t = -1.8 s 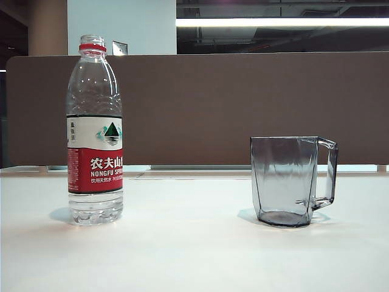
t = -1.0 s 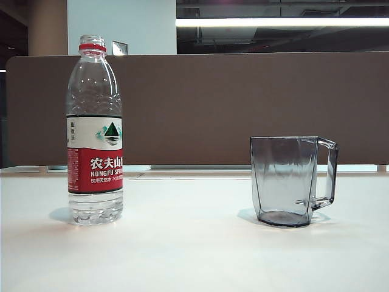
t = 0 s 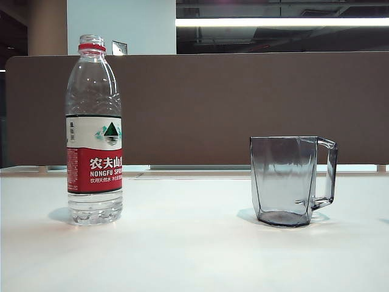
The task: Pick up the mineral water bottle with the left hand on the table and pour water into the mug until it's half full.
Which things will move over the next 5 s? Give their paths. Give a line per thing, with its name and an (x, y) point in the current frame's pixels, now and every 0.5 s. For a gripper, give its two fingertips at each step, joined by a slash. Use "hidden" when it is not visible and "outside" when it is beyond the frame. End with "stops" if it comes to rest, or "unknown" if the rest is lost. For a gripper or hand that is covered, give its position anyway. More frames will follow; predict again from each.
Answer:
robot's left gripper: outside (15, 16)/(16, 15) (31, 26)/(33, 25) (36, 35)/(50, 27) (22, 79)/(64, 62) (43, 112)/(85, 101) (58, 124)/(101, 116) (63, 121)/(106, 114) (67, 136)/(110, 130) (92, 138)/(133, 132) (96, 146)/(137, 141)

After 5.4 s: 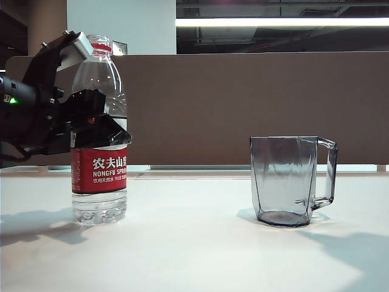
clear water bottle with red label: (99, 133) (109, 125) (122, 113) (164, 109) (204, 120) (216, 124) (223, 126) (224, 131) (225, 133) (226, 131) (226, 129)
robot's left gripper: (102, 144)/(128, 141) (105, 142)/(127, 140) (125, 125)/(146, 123) (163, 115)/(182, 117) (201, 123)/(217, 132) (216, 136)/(228, 152) (225, 130)/(233, 150) (226, 131)/(230, 153) (228, 133)/(231, 156) (230, 128)/(230, 153) (232, 121)/(230, 146)

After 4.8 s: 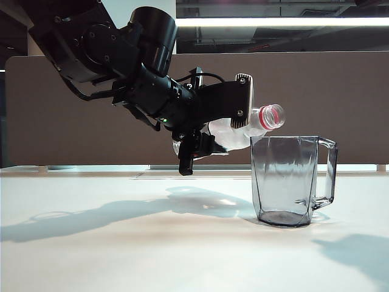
clear water bottle with red label: (226, 131) (227, 126) (226, 126) (226, 126) (226, 126) (224, 123) (224, 123) (224, 122) (225, 121) (226, 120) (224, 108)
robot's left gripper: (231, 126)/(229, 151) (233, 119)/(230, 144) (233, 119)/(229, 144) (233, 118)/(229, 144) (233, 117)/(229, 143) (232, 115)/(228, 140) (232, 115)/(228, 140) (232, 115)/(228, 140) (232, 114)/(228, 140) (232, 113)/(229, 139) (238, 111)/(240, 136)

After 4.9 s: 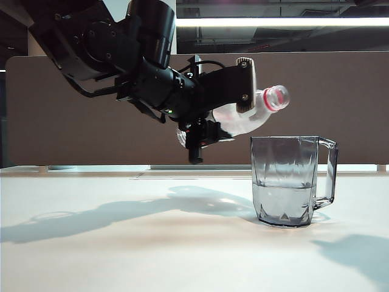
clear water bottle with red label: (230, 117) (207, 86) (172, 98) (128, 101) (104, 115) (92, 129) (94, 128) (96, 129) (99, 133) stops
robot's left gripper: (233, 112)/(234, 137) (214, 89)/(229, 103) (167, 105)/(186, 107) (134, 116)/(155, 112) (107, 123)/(128, 120) (97, 139)/(119, 136) (99, 122)/(121, 118) (101, 144)/(122, 141) (89, 145)/(130, 139) (54, 130)/(97, 119) (48, 109)/(50, 108)

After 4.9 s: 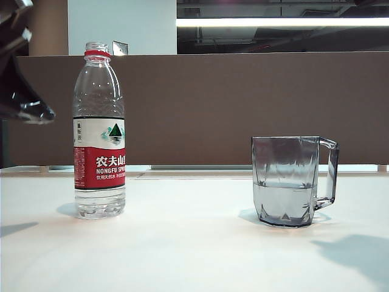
robot's left gripper: (46, 117)/(47, 117) outside outside outside outside stops
robot's right gripper: outside outside outside outside outside outside outside (388, 10)/(388, 10) outside outside outside

